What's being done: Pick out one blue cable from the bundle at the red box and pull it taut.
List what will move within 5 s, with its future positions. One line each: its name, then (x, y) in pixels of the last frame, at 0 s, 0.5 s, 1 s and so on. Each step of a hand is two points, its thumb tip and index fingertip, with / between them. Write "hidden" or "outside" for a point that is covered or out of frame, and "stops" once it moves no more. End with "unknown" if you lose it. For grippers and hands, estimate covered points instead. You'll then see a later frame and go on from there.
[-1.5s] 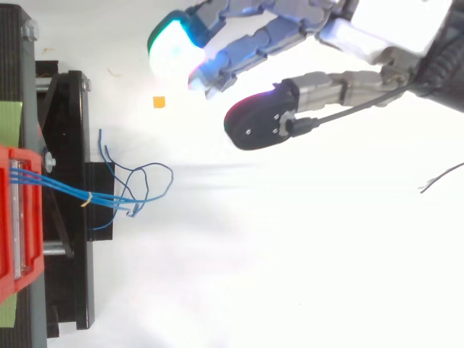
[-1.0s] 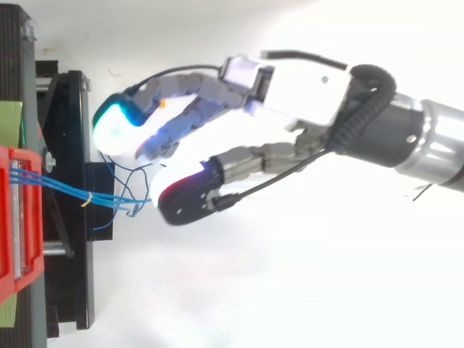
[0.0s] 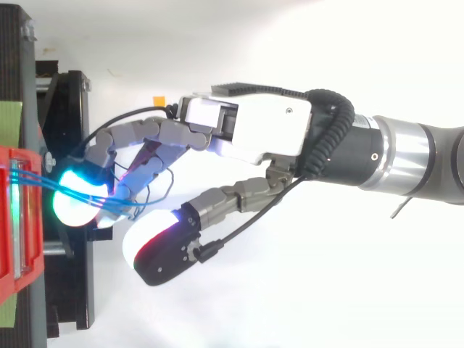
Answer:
blue cable: (116, 199) (119, 197) (122, 196) (125, 194) (126, 186) (128, 178) (127, 168) (126, 159) (126, 157) (128, 148) (128, 146)
blue cable: (96, 199) (98, 198) (100, 196) (102, 193) (103, 186) (104, 178) (104, 169) (103, 161) (103, 160) (106, 149) (106, 146)
blue cable: (86, 200) (88, 199) (90, 197) (91, 194) (92, 186) (93, 178) (93, 170) (94, 162) (94, 162) (97, 156) (99, 154)
robot hand: (132, 262)/(74, 222) (135, 259)/(81, 224) (138, 255)/(88, 226) (141, 250)/(96, 227) (144, 236)/(105, 222) (146, 222)/(115, 217) (146, 209)/(122, 205) (145, 197)/(129, 194) (145, 193)/(129, 190) (133, 177)/(120, 181) (123, 173)/(113, 179)

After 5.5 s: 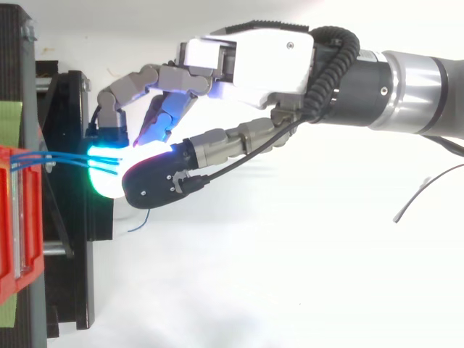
blue cable: (128, 159) (128, 174) (134, 186) (138, 188) (143, 191) (148, 191) (148, 191) (148, 186) (151, 182) (151, 181) (149, 175)
blue cable: (104, 161) (104, 173) (109, 183) (111, 185) (113, 187) (116, 188) (116, 189) (119, 185) stops
blue cable: (94, 167) (93, 179) (99, 189) (101, 193) (103, 197) (106, 198) (106, 197) (107, 197) (106, 207) stops
robot hand: (123, 190)/(112, 194) (130, 206)/(117, 207) (152, 229)/(135, 217) (154, 232)/(134, 217) (146, 226)/(135, 221) (144, 223)/(142, 224) (151, 226)/(145, 222) (175, 245)/(155, 219) (165, 234)/(158, 223) (155, 225)/(155, 221) (151, 220)/(152, 216)

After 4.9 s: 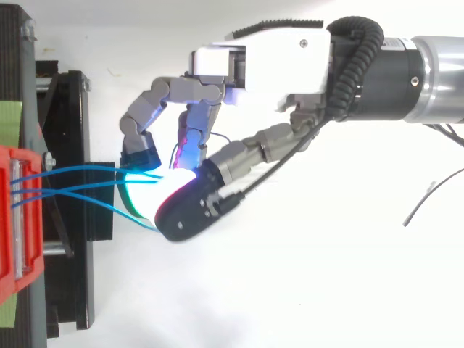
blue cable: (149, 175) (149, 173) (149, 176) (149, 190) (151, 200) (156, 209) (159, 215) (159, 213) (157, 196) stops
blue cable: (120, 182) (120, 181) (120, 186) (120, 199) (121, 205) (123, 213) (125, 218) (126, 217) (125, 206) stops
blue cable: (104, 206) (103, 204) (103, 210) (102, 219) (102, 222) (102, 227) (101, 230) (98, 229) (100, 220) stops
robot hand: (155, 225)/(152, 216) (135, 199)/(152, 216) (136, 204)/(151, 213) (146, 222)/(146, 217) (159, 235)/(147, 219) (168, 245)/(150, 221) (173, 250)/(157, 220) (172, 250)/(160, 219) (161, 241)/(160, 220) (160, 244)/(160, 220) (168, 248)/(152, 221)

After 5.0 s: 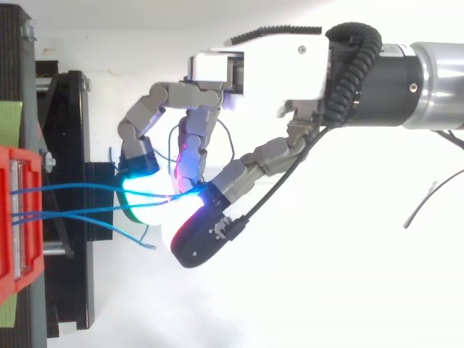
blue cable: (154, 195) (154, 195) (155, 196) (157, 202) (159, 203) (160, 204) (156, 206) (158, 205) (160, 204) stops
blue cable: (123, 207) (123, 206) (123, 205) (124, 209) (126, 215) (126, 221) (110, 224) (108, 221) stops
robot hand: (168, 248)/(152, 221) (160, 241)/(150, 222) (151, 233)/(149, 223) (161, 244)/(149, 223) (171, 251)/(152, 223) (171, 251)/(153, 223) (176, 250)/(150, 225) (160, 236)/(147, 224) (150, 229)/(149, 223) (150, 231)/(149, 224) (155, 233)/(146, 225)

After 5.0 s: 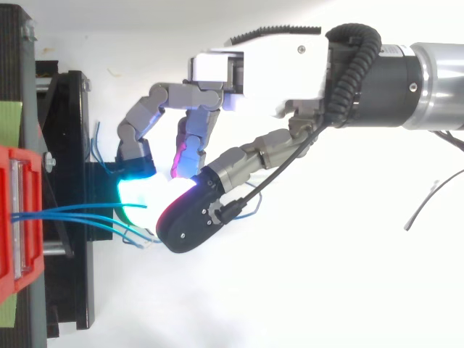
blue cable: (162, 207) (163, 207) (164, 202) (163, 210) (163, 219) (166, 224) (169, 224) (171, 223) stops
blue cable: (107, 220) (107, 220) (107, 219) (107, 228) (107, 234) (107, 239) stops
blue cable: (93, 224) (93, 224) (93, 224) (91, 228) (91, 233) (90, 238) (90, 239) (91, 239) (91, 240) stops
robot hand: (155, 233)/(146, 225) (155, 238)/(147, 225) (154, 234)/(149, 220) (159, 240)/(150, 232) (165, 247)/(153, 243) (174, 252)/(163, 249) (174, 250)/(165, 248) (173, 247)/(164, 247) (171, 245)/(163, 246) (171, 244)/(162, 246) (177, 244)/(169, 243)

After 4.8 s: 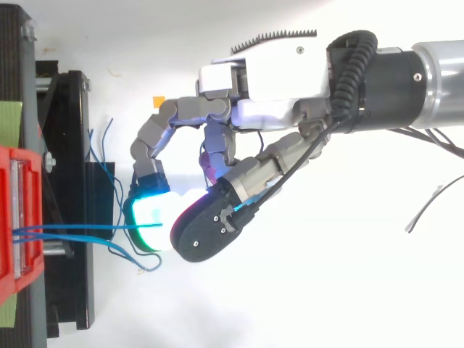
blue cable: (171, 224) (179, 223) (193, 221) (206, 218) (212, 216) stops
blue cable: (107, 241) (106, 243) (107, 238) (109, 232) stops
blue cable: (91, 240) (90, 247) (92, 242) (95, 231) (96, 226) (94, 230) stops
robot hand: (170, 244)/(162, 246) (186, 245)/(179, 239) (212, 243)/(204, 234) (234, 242)/(224, 231) (244, 241)/(229, 230) (240, 242)/(225, 230) stops

